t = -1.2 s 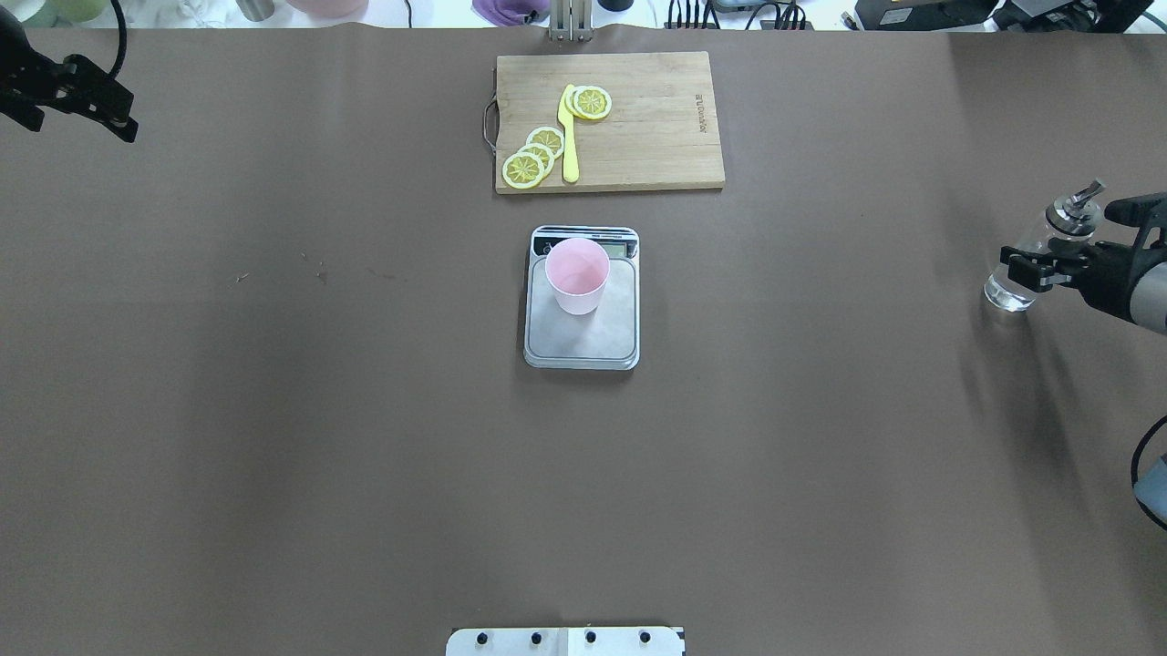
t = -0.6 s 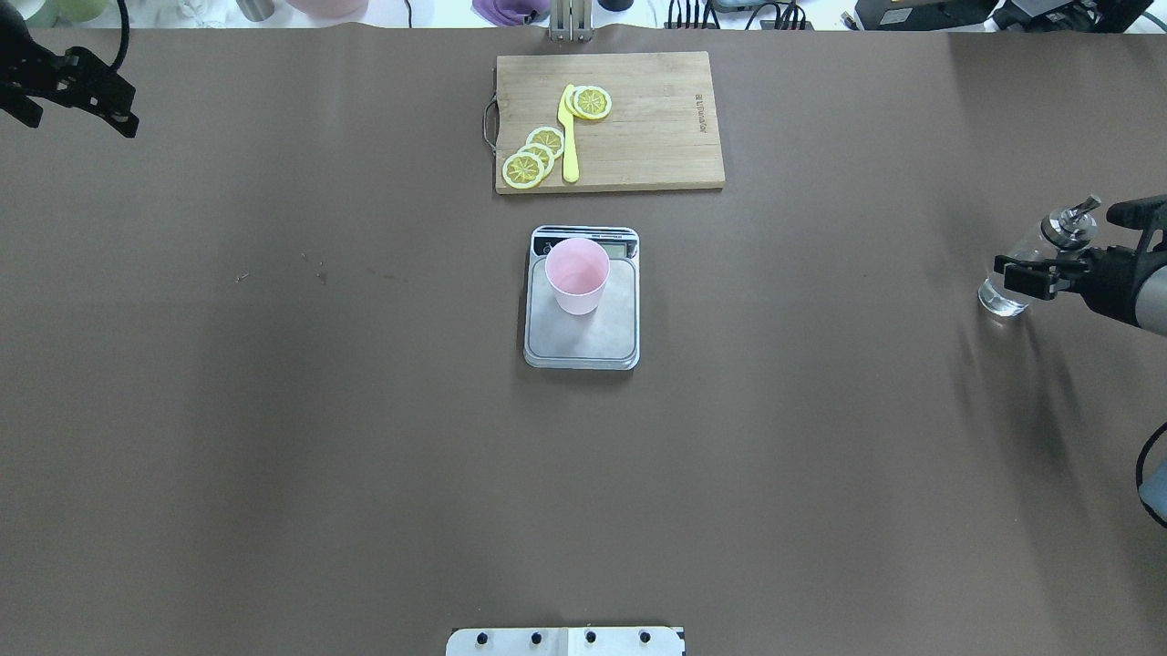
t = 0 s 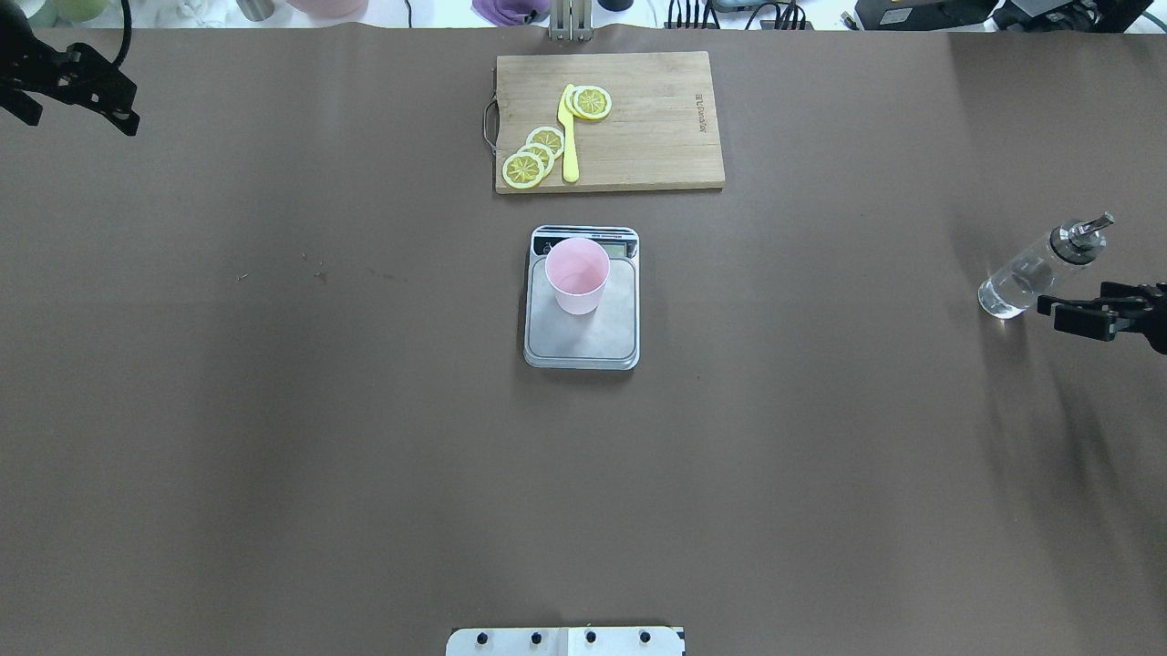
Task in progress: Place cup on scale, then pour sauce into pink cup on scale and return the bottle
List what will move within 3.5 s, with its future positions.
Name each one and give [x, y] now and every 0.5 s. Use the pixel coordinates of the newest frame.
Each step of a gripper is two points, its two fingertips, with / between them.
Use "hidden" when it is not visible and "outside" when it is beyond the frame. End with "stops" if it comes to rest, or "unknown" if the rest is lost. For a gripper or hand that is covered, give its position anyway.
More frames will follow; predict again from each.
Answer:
robot's left gripper: [40, 117]/[130, 127] [39, 125]/[128, 134] outside/[62, 113] outside outside outside outside outside
robot's right gripper: [1038, 301]/[1097, 289] [1114, 312]/outside outside outside outside outside outside outside

